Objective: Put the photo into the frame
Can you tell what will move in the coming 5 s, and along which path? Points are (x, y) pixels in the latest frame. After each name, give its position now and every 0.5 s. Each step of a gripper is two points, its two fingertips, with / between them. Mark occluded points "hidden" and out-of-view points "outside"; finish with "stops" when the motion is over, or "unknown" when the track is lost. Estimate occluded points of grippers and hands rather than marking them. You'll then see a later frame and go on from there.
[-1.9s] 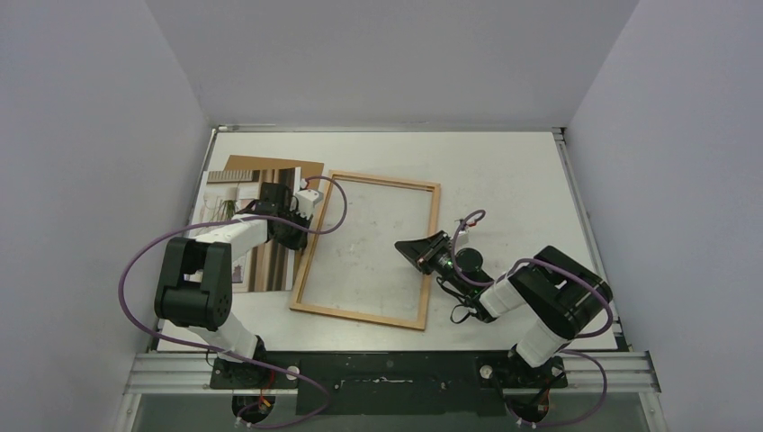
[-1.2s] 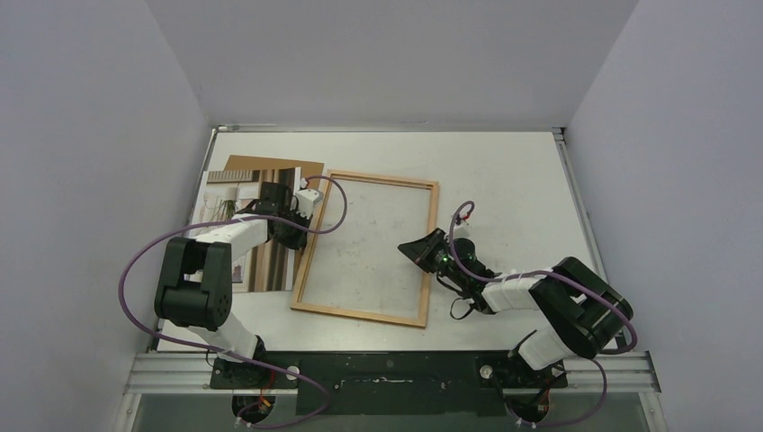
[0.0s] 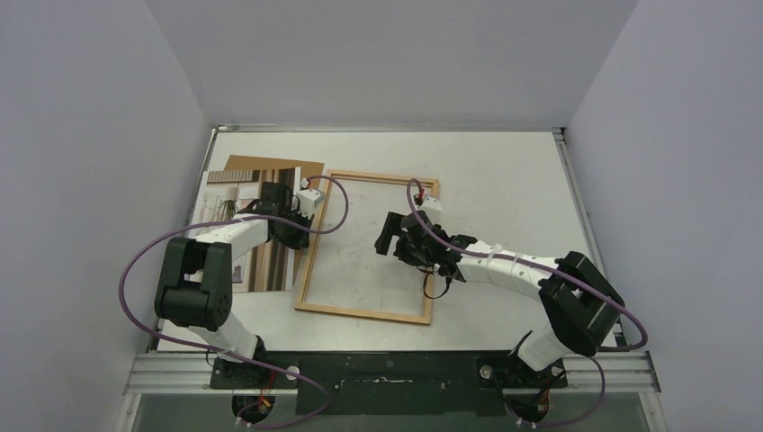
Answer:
robot's left gripper: (309, 244)/(310, 244) (310, 244)/(311, 245) (310, 243)/(311, 244) (311, 243)/(312, 244) (314, 242)/(315, 242) (312, 239)/(313, 239) (324, 242)/(325, 243) (325, 250)/(326, 251) (319, 249)/(320, 250) stops
robot's right gripper: (376, 245)/(407, 252) (384, 253)/(416, 257) (385, 257)/(417, 258) (386, 257)/(419, 256) (385, 256)/(418, 253) (385, 260)/(418, 256) (385, 261)/(418, 257) (385, 261)/(418, 258) (386, 258)/(419, 255) (391, 261)/(423, 257) (397, 261)/(430, 257)

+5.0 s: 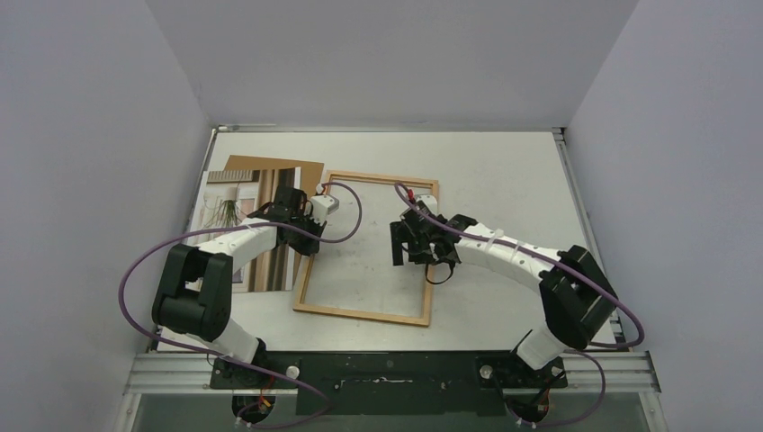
robot's left gripper: (318, 249)/(319, 250) (321, 234)/(323, 235) (310, 222)/(315, 224) (297, 229)/(301, 231) (294, 249)/(298, 252) (293, 250)/(297, 252) (294, 251)/(298, 253) (296, 253)/(299, 255) (294, 258)/(300, 270) (308, 288)/(309, 305) (310, 279)/(312, 295)
robot's right gripper: (398, 260)/(431, 257) (416, 231)/(439, 231) (407, 185)/(427, 186) (407, 169)/(423, 170) (407, 173)/(423, 173) (406, 176)/(420, 177) (405, 177)/(418, 177) (405, 182)/(417, 182) (407, 183)/(425, 184) (414, 177)/(435, 179) (419, 181)/(445, 185)

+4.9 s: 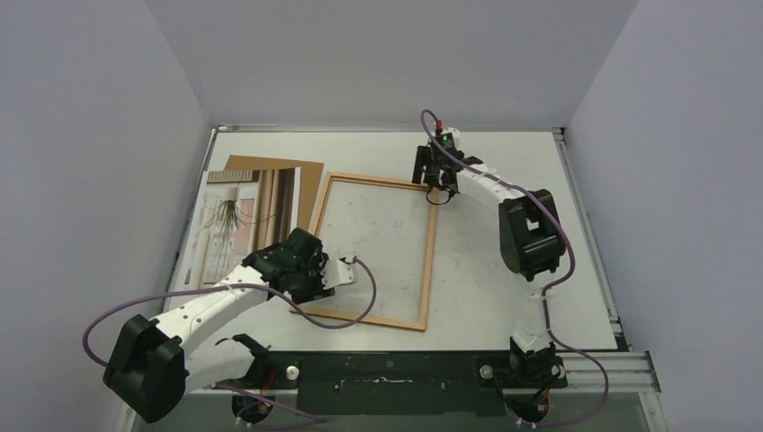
wooden picture frame: (370, 249) (370, 249) (370, 249) (373, 249) (376, 249) (380, 248) (388, 245) stops
robot's left gripper: (309, 278)/(312, 295) (287, 225)/(297, 238) (271, 251)/(281, 260) (289, 253)/(297, 262) (295, 254)/(302, 262) (306, 255)/(312, 262) (318, 247)/(324, 253) (307, 220)/(317, 230) (197, 223)/(220, 230) (185, 249)/(208, 253) (189, 252)/(207, 255)
robot's right gripper: (417, 180)/(442, 183) (420, 218)/(446, 220) (427, 237)/(446, 239) (435, 233)/(448, 235) (443, 229)/(455, 232) (441, 230)/(454, 233) (448, 223)/(462, 227) (450, 221)/(468, 226) (362, 214)/(388, 213) (288, 255)/(314, 247) (279, 253)/(303, 247)

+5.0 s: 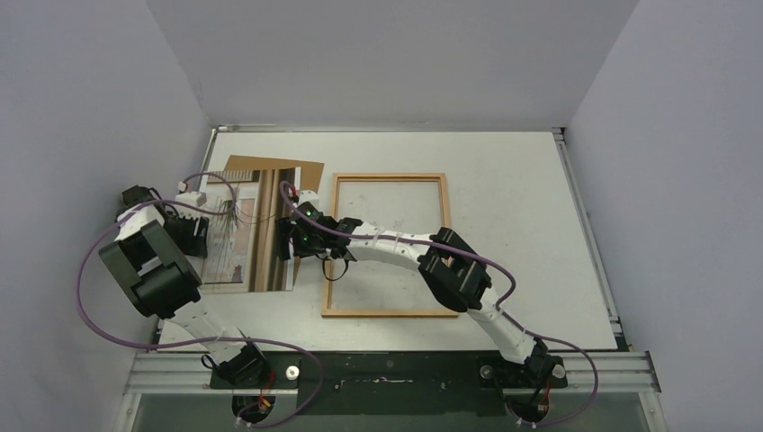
robot's left gripper: (188, 251)/(206, 254) (173, 250)/(192, 253) (181, 249)/(199, 254) (207, 261)/(224, 265) (175, 260)/(194, 265) (183, 277)/(203, 276) (185, 284)/(206, 284) (179, 280)/(202, 280) (190, 277)/(210, 279) (196, 275)/(216, 278) (163, 274)/(184, 280)
robot's right gripper: (278, 252)/(303, 247) (280, 253)/(303, 249) (281, 250)/(304, 248) (287, 252)/(309, 250) (289, 255)/(312, 253) (288, 257)/(312, 255) (289, 262)/(312, 259) stops

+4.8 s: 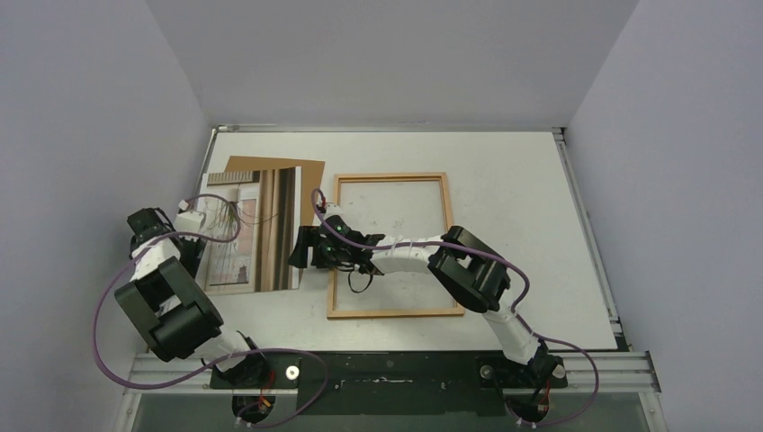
printed photo with white back: (250, 229) (250, 229) (250, 229) (255, 227) (256, 226) (256, 226) (256, 225) (257, 225) (259, 226) (256, 221) (275, 191)
robot's left gripper: (169, 268)/(191, 273) (154, 273)/(175, 279) (161, 273)/(181, 279) (179, 273)/(199, 280) (183, 273)/(203, 280) (183, 273)/(203, 280) (183, 273)/(203, 280) (185, 272)/(204, 279) (185, 271)/(204, 278) (186, 271)/(206, 278) (181, 234)/(218, 242)
robot's right gripper: (290, 262)/(312, 261) (291, 262)/(313, 261) (292, 263)/(314, 262) (293, 261)/(315, 261) (297, 252)/(321, 250) (294, 242)/(320, 239) (286, 248)/(312, 247) (287, 247)/(309, 251) (288, 245)/(302, 250) (293, 241)/(297, 242) (293, 207)/(296, 207)

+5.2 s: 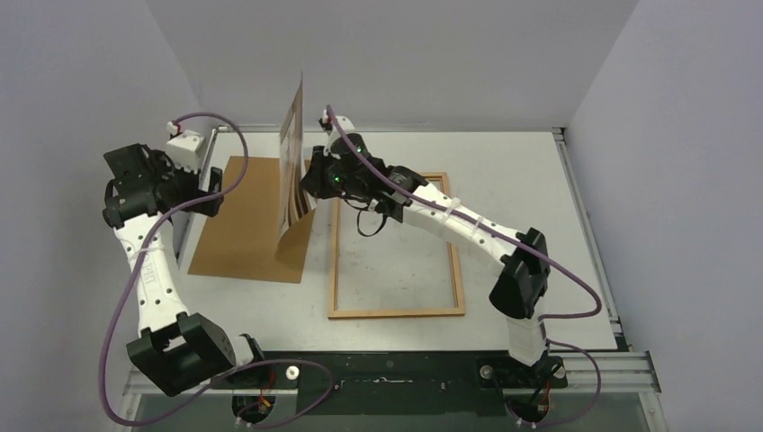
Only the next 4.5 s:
printed photo with white back: (293, 167) (312, 165) (336, 180) (328, 189) (328, 200) (343, 222) (325, 219) (330, 213) (356, 214) (364, 222)
robot's left gripper: (187, 185)/(225, 197) (237, 170)/(272, 201) (254, 171)/(282, 208) (269, 176)/(282, 195) (273, 196)/(275, 197) (274, 200)/(275, 202) (273, 202)/(274, 205) (239, 159)/(278, 195) (175, 142)/(227, 151) (208, 180)/(250, 187)
robot's right gripper: (303, 183)/(305, 182) (327, 136)/(330, 136) (334, 148)/(337, 149) (328, 156)/(330, 157) (335, 191)/(363, 170) (400, 233)/(417, 180) (366, 239)/(367, 226) (365, 221)/(366, 218) (373, 206)/(375, 205) (368, 207)/(370, 207)

